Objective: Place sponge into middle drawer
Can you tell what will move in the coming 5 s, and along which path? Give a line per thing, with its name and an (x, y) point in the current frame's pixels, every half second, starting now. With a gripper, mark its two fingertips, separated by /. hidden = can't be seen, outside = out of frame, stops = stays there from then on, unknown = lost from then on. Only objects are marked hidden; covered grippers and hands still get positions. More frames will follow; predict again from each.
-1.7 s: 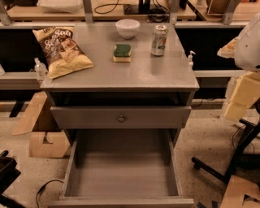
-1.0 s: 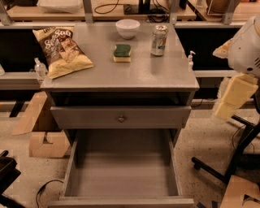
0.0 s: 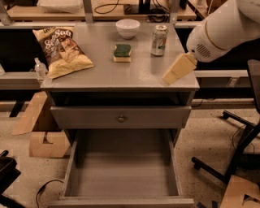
robot gripper: (165, 82)/(183, 51) (155, 78)/(174, 48) (144, 74)/(165, 45) (131, 68)/(153, 42) (116, 61)/(138, 39) (108, 53)/(134, 37) (104, 51)/(132, 37) (102, 51)/(132, 38) (100, 50)/(134, 41) (102, 50)/(136, 42) (106, 52)/(137, 46)

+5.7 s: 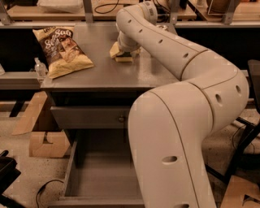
green and yellow sponge: (124, 53) (127, 53) (127, 52) (127, 53) (129, 48) (133, 42) (137, 55) (141, 76) (146, 86) (147, 97) (142, 119)
robot gripper: (112, 56)/(139, 51) (115, 55)/(138, 52) (117, 55)/(137, 52) (116, 55)/(137, 52) (118, 51)/(139, 47) (121, 47)/(142, 40) (127, 63)/(146, 52) (133, 87)/(150, 73) (138, 99)/(155, 84) (140, 110)/(157, 95) (136, 131)/(151, 115)

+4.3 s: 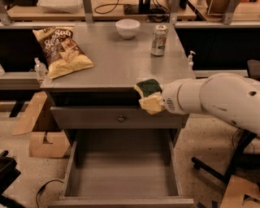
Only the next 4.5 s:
green and yellow sponge: (149, 90) (144, 112) (138, 133) (134, 149) (131, 152) stops
robot gripper: (141, 103)/(158, 88) (137, 124)/(153, 108) (133, 145)/(147, 129) (130, 161)/(142, 144) (128, 163)/(139, 147) (127, 164)/(137, 148) (127, 163)/(137, 148) (126, 163)/(136, 148) stops

